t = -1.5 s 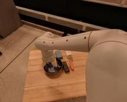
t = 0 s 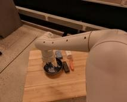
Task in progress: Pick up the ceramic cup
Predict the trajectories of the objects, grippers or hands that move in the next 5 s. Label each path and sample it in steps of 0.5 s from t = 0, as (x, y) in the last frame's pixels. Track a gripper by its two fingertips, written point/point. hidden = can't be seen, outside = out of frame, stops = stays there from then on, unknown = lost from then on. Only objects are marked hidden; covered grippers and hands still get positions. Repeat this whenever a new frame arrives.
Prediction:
robot's right gripper: (45, 67)/(57, 66) (45, 67)/(57, 66) (43, 59)/(56, 57) (44, 51)/(56, 48) (45, 49)/(56, 45) (44, 50)/(55, 46) (41, 50)/(52, 46) (48, 49)/(57, 46) (49, 49)/(58, 46) (50, 49)/(59, 47) (48, 51)/(57, 48)

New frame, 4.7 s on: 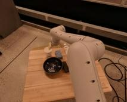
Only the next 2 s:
white ceramic cup: (48, 52) (48, 52) (49, 52) (47, 46) (46, 41)
robot's right gripper: (49, 50)/(58, 47) (48, 52)/(56, 49) (53, 51)/(55, 50) (51, 45)/(52, 45) (49, 41)/(50, 41)

